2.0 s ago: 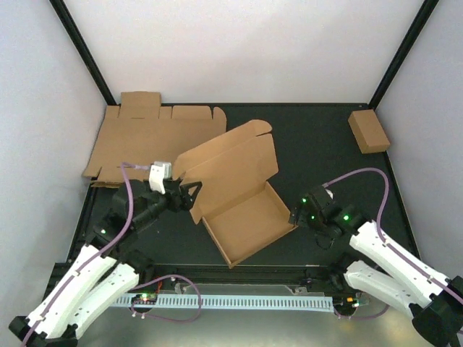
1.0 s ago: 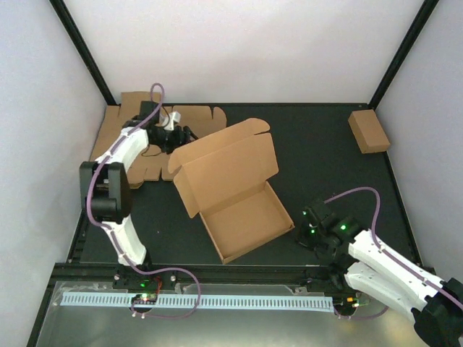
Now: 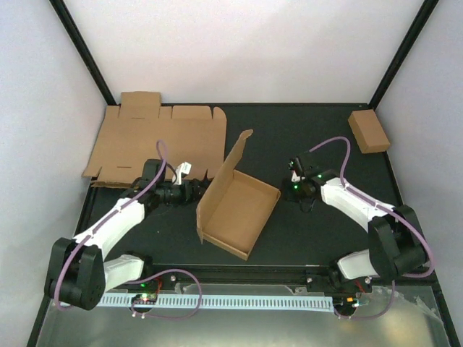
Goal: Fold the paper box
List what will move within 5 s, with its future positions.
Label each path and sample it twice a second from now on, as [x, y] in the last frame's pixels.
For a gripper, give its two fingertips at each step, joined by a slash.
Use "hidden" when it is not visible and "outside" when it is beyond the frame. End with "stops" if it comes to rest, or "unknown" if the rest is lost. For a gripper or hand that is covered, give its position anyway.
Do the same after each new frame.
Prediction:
robot's left gripper: [201, 196]/[212, 190] [197, 173]/[210, 169] [214, 183]/[226, 180] [214, 183]/[227, 179] [210, 167]/[211, 167] [221, 170]/[222, 170] [227, 173]/[228, 173] [226, 173]/[229, 173] [205, 159]/[225, 164] [192, 182]/[217, 194] [224, 175]/[251, 192]
robot's right gripper: [283, 194]/[286, 194] [290, 198]/[290, 198] [279, 196]/[279, 196] [279, 196]/[279, 196] [279, 195]/[279, 195] [282, 193]/[282, 193] [275, 190]/[275, 190] [279, 190]/[279, 190] [278, 187]/[282, 187] [272, 188]/[277, 187] [256, 178]/[261, 178]

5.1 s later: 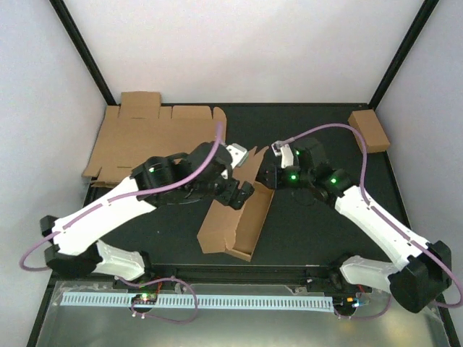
brown cardboard box with hinged lid: [237, 206] [236, 207] [233, 206] [240, 188] [243, 195] [242, 198] [241, 198] [238, 197] [241, 193] [248, 184] [252, 173]
robot's left gripper: [226, 175]/[253, 192] [227, 179]/[244, 189] [229, 183]/[230, 184] [224, 159]/[224, 160] [229, 165]/[229, 166] [228, 166]/[229, 167] [227, 166]/[228, 167] [226, 165]/[226, 165] [227, 162]/[227, 163] [237, 147]/[244, 155] [216, 117]/[243, 131]
robot's right gripper: [254, 176]/[258, 176] [245, 170]/[249, 170] [257, 165]/[262, 165] [274, 192]/[295, 179] [267, 164]/[287, 147] [267, 162]/[280, 145] [272, 152]/[285, 134] [272, 156]/[277, 143] [274, 158]/[276, 156] [285, 157]/[285, 156] [300, 155]/[300, 155]

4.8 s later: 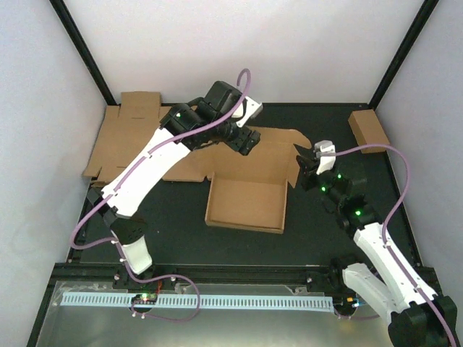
brown cardboard box with hinged lid: [252, 178] [252, 169] [252, 170] [251, 171] [249, 173] [248, 175] [246, 176] [244, 179] stops
robot's left gripper: [237, 125]/[259, 142] [173, 136]/[200, 140] [191, 133]/[210, 136] [207, 130]/[210, 131] [211, 144]/[212, 144] [208, 152]/[209, 152] [206, 156]/[207, 156] stops
robot's right gripper: [298, 157]/[298, 157] [299, 156]/[300, 156] [298, 156]/[298, 156] [297, 154]/[297, 154] [291, 154]/[293, 154] [289, 156]/[291, 156] [285, 153]/[289, 154] [282, 162]/[289, 164] [270, 172]/[290, 169] [285, 173]/[311, 168] [283, 176]/[297, 170]

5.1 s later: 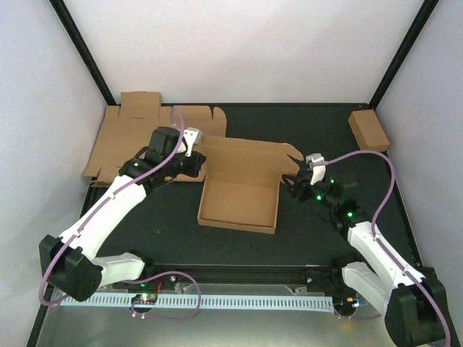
brown cardboard box with hinged lid: [245, 183] [241, 187] [240, 189] [235, 191] [232, 199] [229, 202] [231, 202] [235, 199] stops
robot's left gripper: [204, 159]/[205, 159] [204, 160]/[204, 160] [203, 162]/[203, 162] [199, 168]/[199, 168] [193, 177]/[195, 177] [185, 186]/[186, 186] [189, 190]/[190, 191] [198, 196]/[199, 196] [196, 202]/[199, 202] [176, 206]/[199, 204] [157, 186]/[183, 184]
robot's right gripper: [283, 176]/[293, 171] [278, 178]/[283, 176] [279, 175]/[284, 175] [270, 174]/[275, 175] [267, 183]/[270, 184] [266, 190]/[268, 191] [268, 199]/[274, 200] [267, 203]/[281, 202] [262, 221]/[280, 215] [266, 223]/[282, 216] [274, 205]/[289, 198]

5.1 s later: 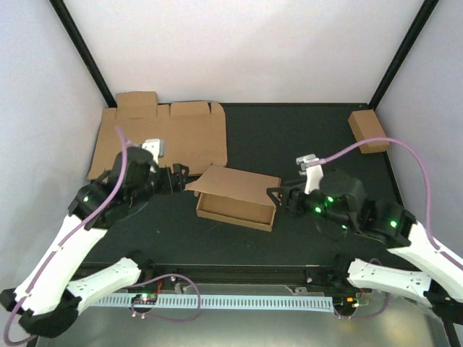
robot's left gripper: [162, 171]/[188, 169] [192, 179]/[202, 179] [198, 201]/[204, 201] [197, 200]/[206, 201] [189, 189]/[208, 191] [179, 184]/[203, 186] [182, 190]/[205, 191] [187, 194]/[207, 195] [188, 195]/[207, 196] [186, 195]/[206, 195] [192, 197]/[212, 195]
robot's right gripper: [268, 190]/[285, 184] [261, 200]/[273, 198] [257, 208]/[268, 206] [257, 206]/[272, 203] [270, 204]/[288, 204] [275, 201]/[293, 202] [273, 208]/[291, 211] [262, 211]/[275, 216] [258, 210]/[270, 215] stops

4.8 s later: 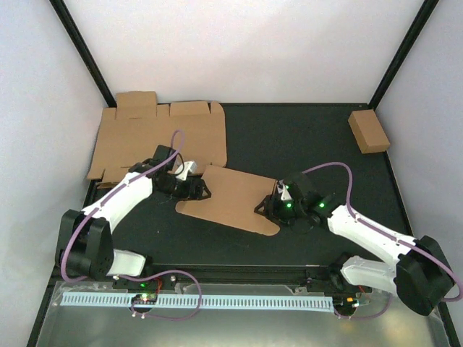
brown cardboard box with hinged lid: [231, 200] [232, 202] [232, 203] [233, 205] [238, 205] [246, 204] [255, 190] [261, 180] [261, 180] [260, 180] [252, 194]
robot's left gripper: [190, 197]/[210, 196] [189, 197]/[208, 196] [184, 197]/[200, 197] [190, 204]/[200, 202] [197, 206]/[208, 204] [206, 210]/[216, 209] [219, 195]/[229, 194] [217, 175]/[233, 176] [204, 193]/[221, 197] [203, 200]/[219, 204] [204, 200]/[220, 205]
robot's right gripper: [255, 210]/[266, 216] [262, 213]/[273, 217] [266, 215]/[275, 217] [267, 220]/[274, 222] [272, 217]/[279, 219] [282, 216]/[289, 217] [292, 204]/[300, 206] [294, 190]/[307, 193] [282, 163]/[304, 164] [266, 142]/[285, 141] [261, 162]/[273, 161]

